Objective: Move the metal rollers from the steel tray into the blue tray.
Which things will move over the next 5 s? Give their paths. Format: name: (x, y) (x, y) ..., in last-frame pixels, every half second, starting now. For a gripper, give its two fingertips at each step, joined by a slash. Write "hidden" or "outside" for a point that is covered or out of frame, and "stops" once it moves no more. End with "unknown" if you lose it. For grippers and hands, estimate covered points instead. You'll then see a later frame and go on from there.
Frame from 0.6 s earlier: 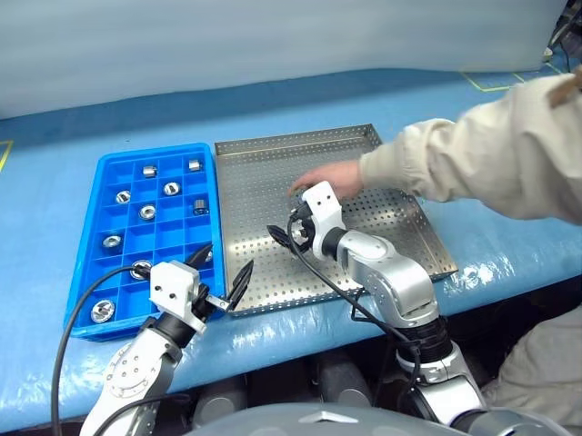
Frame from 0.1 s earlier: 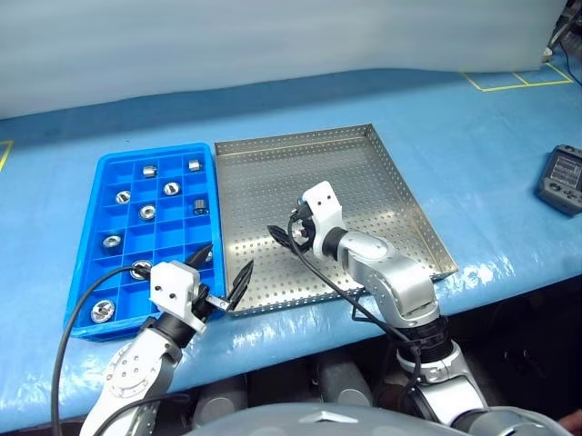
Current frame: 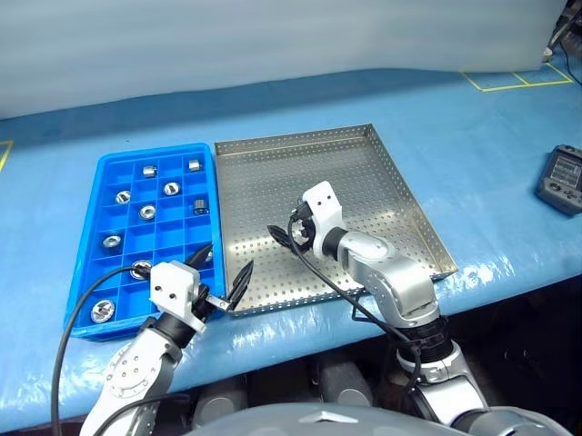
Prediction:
shiny metal roller: (303, 202) (303, 202) (303, 202) (303, 202) hidden (214, 191) (194, 216) (209, 214) (211, 219) (192, 223) hidden
left gripper: (212, 243)/(253, 260) (213, 244)/(254, 261) (214, 244)/(254, 261) (215, 249)/(256, 265) (211, 254)/(251, 269) (192, 261)/(235, 270) (162, 279)/(213, 280) (161, 282)/(212, 281) (151, 265)/(204, 267) (124, 210)/(178, 215) (165, 202)/(210, 210)
right gripper: (266, 226)/(298, 205) (275, 215)/(310, 198) (284, 203)/(321, 191) (291, 203)/(320, 195) (280, 203)/(297, 196) (206, 198)/(223, 187) (187, 224)/(203, 212) (200, 221)/(219, 207) (207, 217)/(240, 199) (259, 207)/(293, 186) (295, 232)/(328, 212)

